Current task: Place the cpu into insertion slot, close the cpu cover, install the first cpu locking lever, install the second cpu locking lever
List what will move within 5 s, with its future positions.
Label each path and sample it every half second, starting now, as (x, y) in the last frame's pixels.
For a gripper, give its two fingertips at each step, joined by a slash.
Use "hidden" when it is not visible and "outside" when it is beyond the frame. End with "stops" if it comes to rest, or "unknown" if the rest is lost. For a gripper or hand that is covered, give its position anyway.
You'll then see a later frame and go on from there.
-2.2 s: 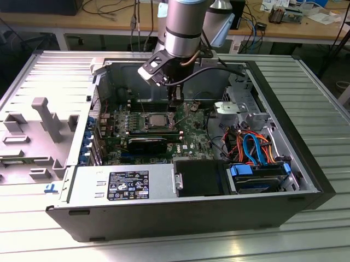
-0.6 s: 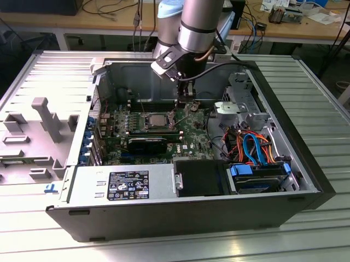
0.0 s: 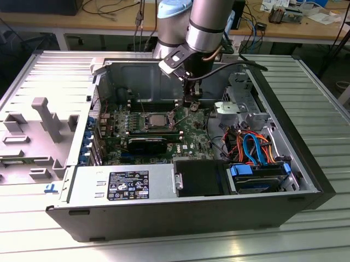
metal CPU socket cover: (179, 113) (179, 113) (179, 113) (179, 113) (178, 112) (177, 112) (176, 111) (176, 111) (175, 111) stops
gripper: (185, 106)/(185, 106) (191, 105)/(191, 105) (194, 106)/(194, 106) (194, 109)/(194, 109) (190, 109)/(190, 109) (188, 109)/(188, 109) (186, 109)/(186, 109) (185, 109)/(185, 109) (183, 109)/(183, 109) (181, 109)/(181, 109) (176, 109)/(176, 109)

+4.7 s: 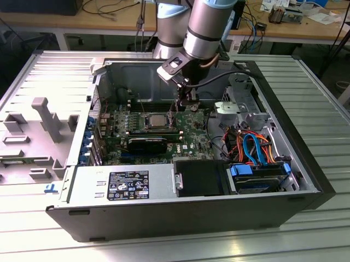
metal CPU socket cover: (173, 111) (171, 111) (170, 111) (170, 111) (168, 111) (167, 112) (165, 112) (162, 115) (160, 117) (159, 120) (159, 120)
gripper: (179, 109)/(179, 109) (176, 109)/(176, 109) (175, 110)/(175, 109) (174, 111)/(174, 110) (172, 112)/(172, 111) (170, 112)/(170, 112) (168, 114)/(168, 114) (163, 115)/(163, 115) (158, 117)/(158, 117) (153, 119)/(153, 119) (152, 120)/(152, 120)

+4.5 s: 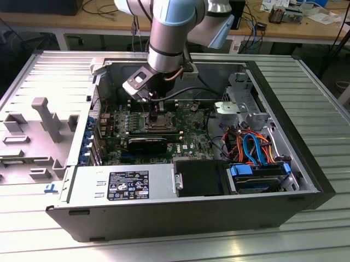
gripper: (153, 119)/(153, 119) (152, 120)/(152, 120) (152, 121)/(152, 121) (152, 120)/(152, 119) (155, 118)/(155, 118) (158, 118)/(158, 117) (158, 113)/(158, 113) (159, 113)/(159, 113) (163, 114)/(163, 114) stops

